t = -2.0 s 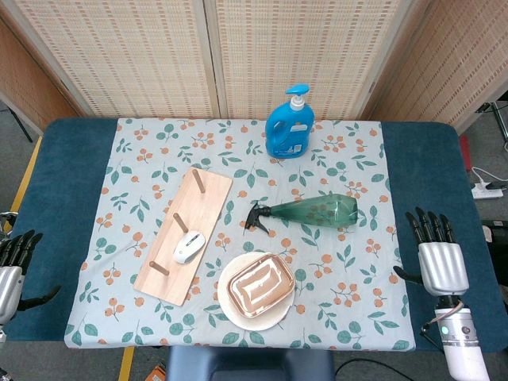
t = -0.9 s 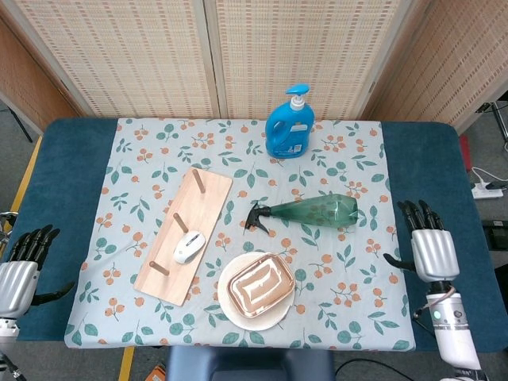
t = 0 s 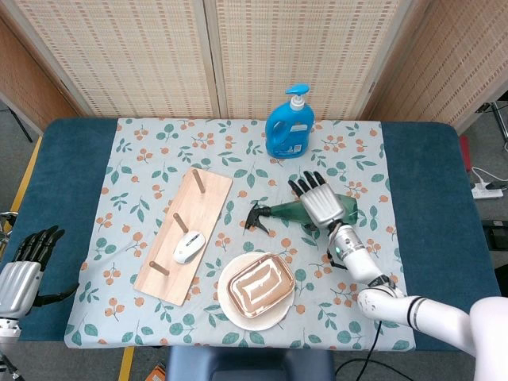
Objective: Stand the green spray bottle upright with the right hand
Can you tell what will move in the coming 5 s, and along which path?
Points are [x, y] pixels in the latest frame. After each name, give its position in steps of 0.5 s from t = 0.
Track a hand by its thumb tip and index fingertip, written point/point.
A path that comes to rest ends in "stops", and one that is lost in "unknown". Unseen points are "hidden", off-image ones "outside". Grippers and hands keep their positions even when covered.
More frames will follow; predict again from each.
green spray bottle: [310, 212] [307, 206] [308, 208] [309, 209] [310, 211] [307, 209] [308, 204] [324, 208] [333, 215] [327, 220] [324, 222]
right robot hand: [306, 226]/[289, 182] [289, 221]/[275, 177] [284, 217]/[275, 178] [282, 217]/[274, 187] [280, 215]/[276, 189] [275, 210]/[276, 186] [279, 205]/[288, 184] [308, 208]/[317, 186] [325, 217]/[331, 192] [319, 217]/[328, 195] [312, 220]/[320, 198]

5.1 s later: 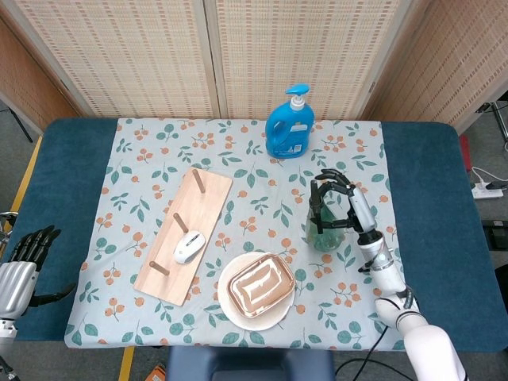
green spray bottle: [323, 222] [322, 226] [322, 228] [327, 230] [329, 232] [335, 236] [337, 237] stops
right robot hand: [311, 220]/[319, 198] [308, 221]/[315, 201] [308, 228]/[312, 208] [314, 227]/[321, 206] [320, 231]/[327, 209] [330, 235]/[338, 211] [335, 237]/[342, 215] [336, 238]/[343, 216] [336, 239]/[339, 213] [336, 239]/[337, 208] [339, 235]/[339, 214]

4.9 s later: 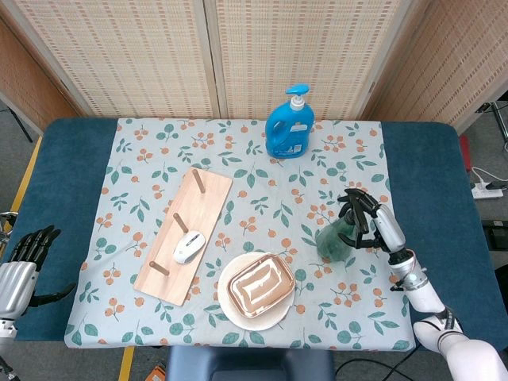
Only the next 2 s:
right robot hand: [339, 234]/[339, 215] [337, 243]/[337, 210] [346, 251]/[344, 201] [375, 262]/[374, 207] [418, 257]/[415, 202]

